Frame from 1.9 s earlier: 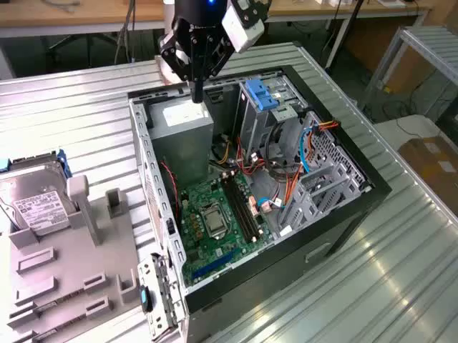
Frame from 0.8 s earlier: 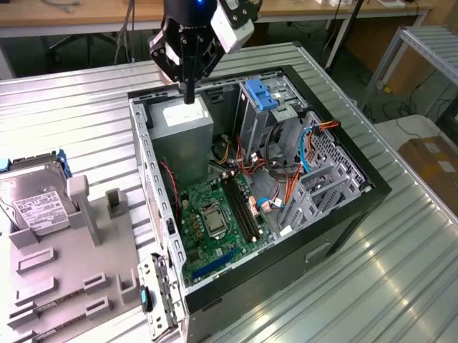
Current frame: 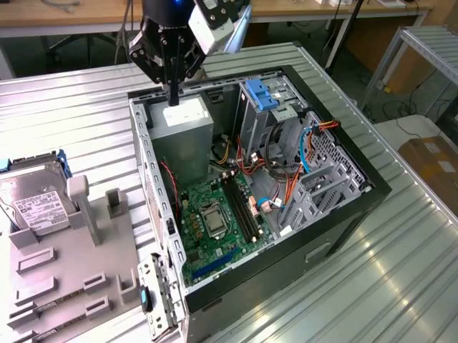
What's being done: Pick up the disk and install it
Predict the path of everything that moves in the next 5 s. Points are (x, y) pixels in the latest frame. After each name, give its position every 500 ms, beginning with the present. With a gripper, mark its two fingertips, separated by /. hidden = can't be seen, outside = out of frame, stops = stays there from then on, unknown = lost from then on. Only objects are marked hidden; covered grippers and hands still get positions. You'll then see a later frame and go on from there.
black robot gripper: (173, 105)/(173, 102) (159, 108)/(159, 105) (148, 111)/(148, 108) (130, 115)/(130, 112) (115, 118)/(115, 115) (104, 120)/(105, 118) (87, 124)/(88, 121) (69, 127)/(69, 124) (50, 128)/(51, 124) (32, 129)/(33, 126) (16, 131)/(17, 128)

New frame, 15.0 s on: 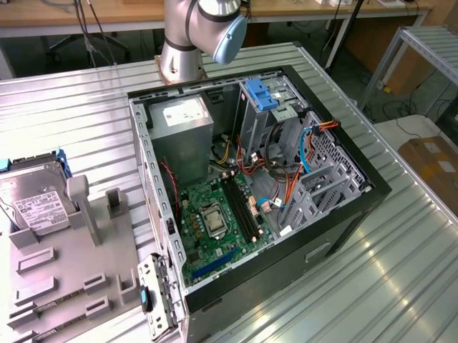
black robot gripper: outside outside outside outside (0, 175)/(0, 144) (0, 180)/(2, 149) (0, 186)/(4, 155) (1, 187)/(5, 156) (3, 191)/(7, 160) (5, 194)/(8, 162) (6, 196)/(9, 165)

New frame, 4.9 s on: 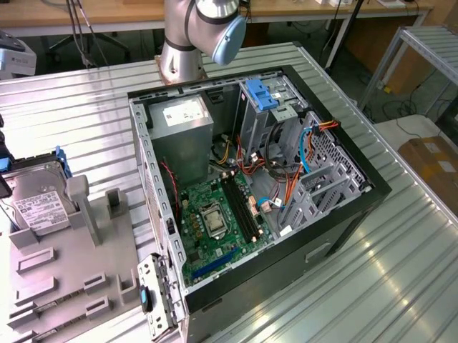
black robot gripper: (6, 196)/(9, 164) (7, 196)/(10, 170) (8, 195)/(10, 176) (9, 195)/(11, 182) stops

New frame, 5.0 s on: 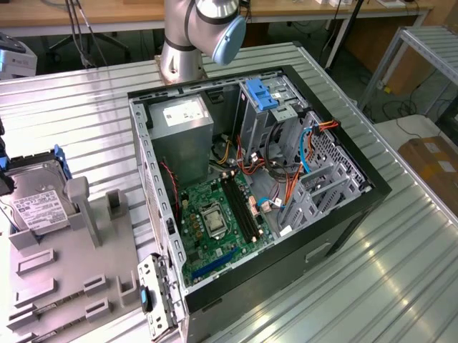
hard disk in blue caddy: (35, 191) (35, 191) (35, 191) (35, 191) (34, 188) (32, 185) (31, 182) (29, 180) (28, 177) (26, 174) (24, 169)
black robot gripper: (7, 192)/(9, 183) (7, 192)/(9, 183) (7, 192)/(9, 183) (7, 191)/(9, 182) (5, 188)/(6, 179) (2, 185)/(4, 176) (1, 182)/(2, 172) (0, 178)/(1, 169) (0, 175)/(0, 166) (0, 173)/(0, 164) outside

